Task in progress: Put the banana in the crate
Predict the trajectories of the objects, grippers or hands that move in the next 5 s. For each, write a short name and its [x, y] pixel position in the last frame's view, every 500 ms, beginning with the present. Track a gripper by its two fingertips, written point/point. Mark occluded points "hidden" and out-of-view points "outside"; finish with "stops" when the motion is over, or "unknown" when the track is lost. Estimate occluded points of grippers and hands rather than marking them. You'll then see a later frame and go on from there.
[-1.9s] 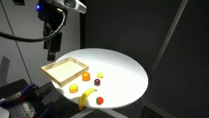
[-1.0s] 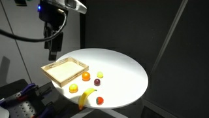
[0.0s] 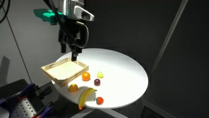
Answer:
gripper: [73, 61]/[64, 54] [82, 68]/[72, 60] [89, 74]/[79, 67] [90, 78]/[80, 71] [90, 77]/[80, 71] [91, 79]/[82, 74] [91, 84]/[82, 78] [91, 88]/[81, 82] [91, 90]/[82, 84] [92, 92]/[83, 86] [92, 94]/[83, 88]

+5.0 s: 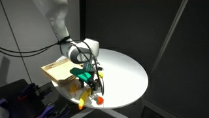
yellow banana: [85, 96] [85, 96] [85, 96] [85, 96] [85, 96] [84, 95] [83, 88] [76, 81] [70, 77] [65, 75] [65, 75]
gripper: [92, 94]/[83, 88] [91, 96]/[82, 90] [91, 97]/[83, 91] [92, 97]/[84, 91] [90, 97]/[86, 94] [89, 94]/[85, 92] [89, 87]/[84, 85] [81, 80]/[77, 79] [74, 76]/[69, 75] [69, 75]/[64, 74] [69, 75]/[64, 74]

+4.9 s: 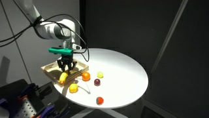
yellow banana: [65, 75] [65, 75] [65, 72] [64, 71] [62, 69] [62, 69] [63, 72] [62, 73] stops
gripper: [69, 75]/[64, 74] [69, 75]/[64, 74] [69, 72]/[64, 71] [66, 67]/[61, 67] [63, 66]/[58, 66] [65, 67]/[60, 67] [66, 69]/[61, 69] [69, 68]/[59, 68] [68, 65]/[57, 65] [66, 61]/[55, 60] [67, 59]/[58, 57]

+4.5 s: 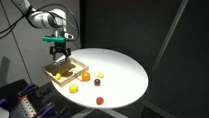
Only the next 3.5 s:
gripper: [66, 61]/[55, 60] [67, 59]/[57, 57] [70, 57]/[61, 53] [70, 52]/[61, 49] [69, 49]/[60, 45] stops

